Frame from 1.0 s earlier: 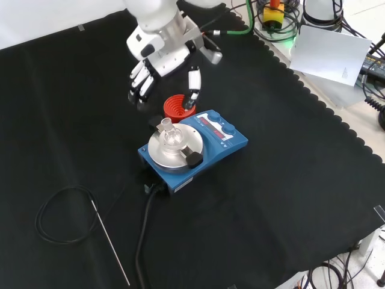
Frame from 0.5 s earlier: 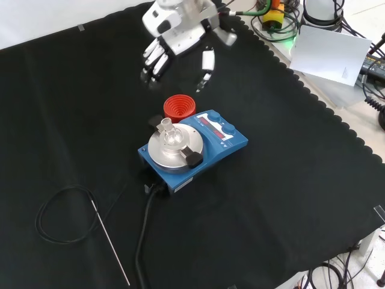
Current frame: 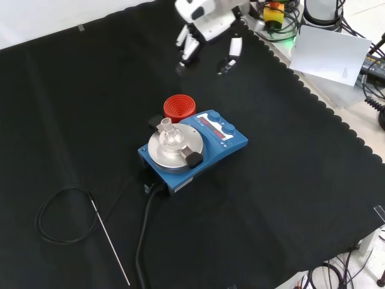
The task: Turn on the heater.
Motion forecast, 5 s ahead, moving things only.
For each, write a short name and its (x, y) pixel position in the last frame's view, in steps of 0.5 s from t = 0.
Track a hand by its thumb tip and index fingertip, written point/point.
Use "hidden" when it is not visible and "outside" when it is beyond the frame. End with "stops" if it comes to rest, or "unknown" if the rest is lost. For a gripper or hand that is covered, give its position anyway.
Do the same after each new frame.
white robot hand: (219, 74)/(179, 73) (238, 76)/(205, 79) (247, 85)/(215, 93) (255, 96)/(222, 109) (256, 102)/(222, 118) (254, 109)/(221, 126) (254, 108)/(220, 126) (257, 108)/(224, 125) stops

